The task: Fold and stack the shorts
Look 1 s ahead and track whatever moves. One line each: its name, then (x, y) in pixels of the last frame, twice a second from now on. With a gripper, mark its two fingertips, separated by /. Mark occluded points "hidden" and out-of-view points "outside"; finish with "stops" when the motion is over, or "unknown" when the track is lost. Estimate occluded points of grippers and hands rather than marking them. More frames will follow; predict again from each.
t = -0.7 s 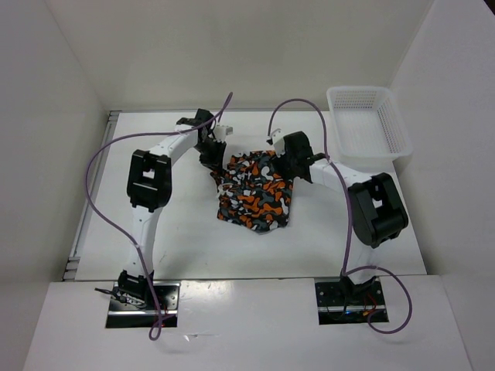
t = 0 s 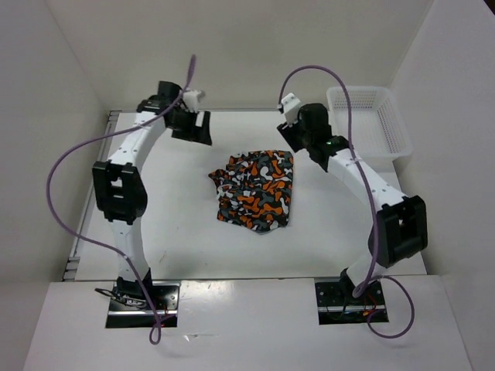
robot's left gripper: (193, 140)/(211, 143) (122, 140)/(145, 137) (121, 142)/(145, 139)
robot's right gripper: (294, 137)/(309, 126) (355, 141)/(378, 134) (347, 154)/(374, 144)

